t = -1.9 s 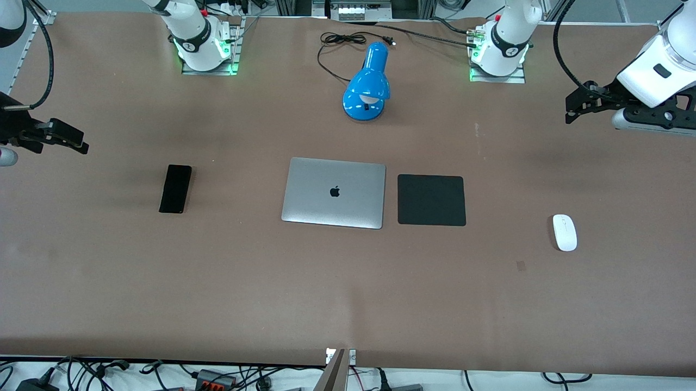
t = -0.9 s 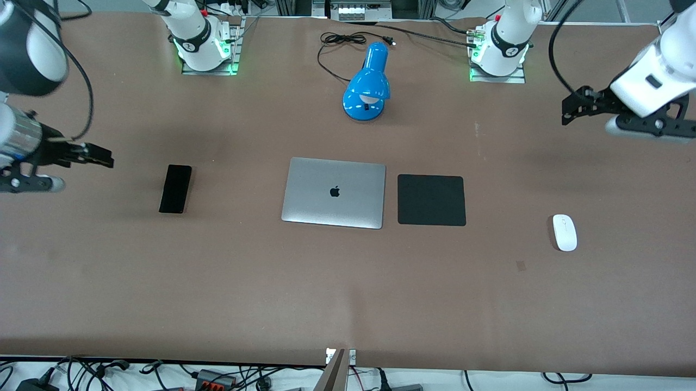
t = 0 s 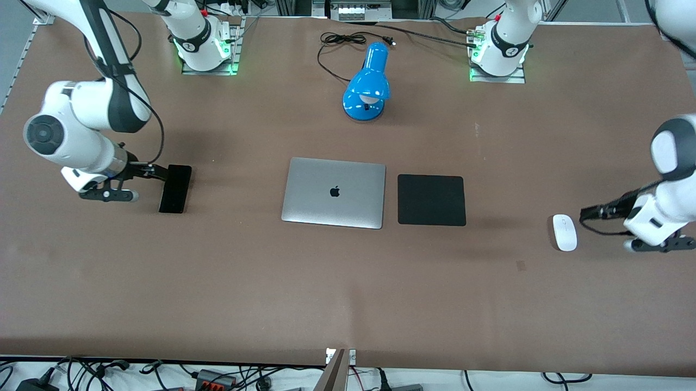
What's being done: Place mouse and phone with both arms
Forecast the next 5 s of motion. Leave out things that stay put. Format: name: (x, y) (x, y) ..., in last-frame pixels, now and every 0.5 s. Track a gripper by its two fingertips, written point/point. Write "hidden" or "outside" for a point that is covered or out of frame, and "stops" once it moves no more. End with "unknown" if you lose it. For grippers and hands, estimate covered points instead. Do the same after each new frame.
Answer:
black phone: (175, 189) (175, 189) (175, 189) (175, 189) (175, 189) (175, 189) (175, 189) (176, 188) (177, 188) (191, 195) (246, 193)
white mouse: (564, 232) (564, 232) (564, 232) (564, 232) (564, 233) (536, 227) (489, 217) (444, 207) (437, 203) stops
robot's left gripper: (583, 217)/(618, 215) (554, 232)/(585, 232) (553, 234)/(581, 234) (552, 235)/(576, 235) (554, 237)/(572, 237) (545, 231)/(566, 234) (470, 216)/(490, 220) (429, 207)/(448, 208) (425, 202)/(443, 203) (424, 204)/(442, 204) (421, 204)/(448, 205)
robot's right gripper: (134, 176)/(164, 178) (153, 185)/(180, 186) (159, 189)/(185, 191) (155, 197)/(181, 200) (159, 193)/(185, 196) (162, 187)/(187, 192) (164, 186)/(189, 190) (166, 185)/(187, 189) (167, 184)/(188, 187) (174, 193)/(197, 194) (235, 193)/(258, 193)

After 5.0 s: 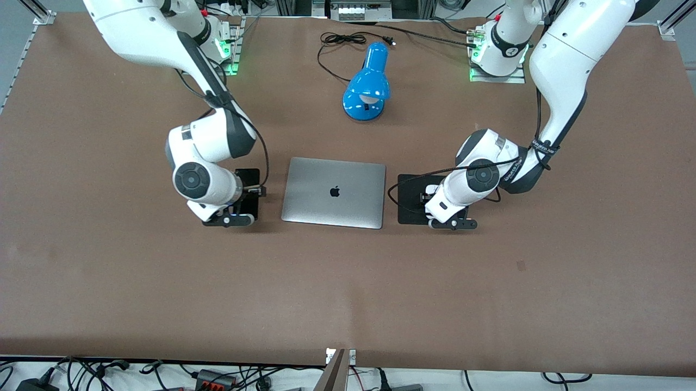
black phone: (246, 193) (263, 190) (263, 187) stops
robot's left gripper: (421, 204)/(448, 204) (449, 209)/(481, 210) (523, 200)/(562, 203) (566, 174)/(611, 175) (572, 174)/(613, 175) (573, 155)/(616, 154) (573, 141)/(616, 143) stops
robot's right gripper: (234, 193)/(257, 193) (253, 188)/(275, 187) (251, 182)/(272, 183) (243, 186)/(271, 191) (185, 194)/(220, 199) (116, 206)/(156, 210) (23, 201)/(66, 204) (31, 188)/(72, 191) (38, 159)/(79, 161) (33, 146)/(75, 147) (35, 146)/(77, 147)

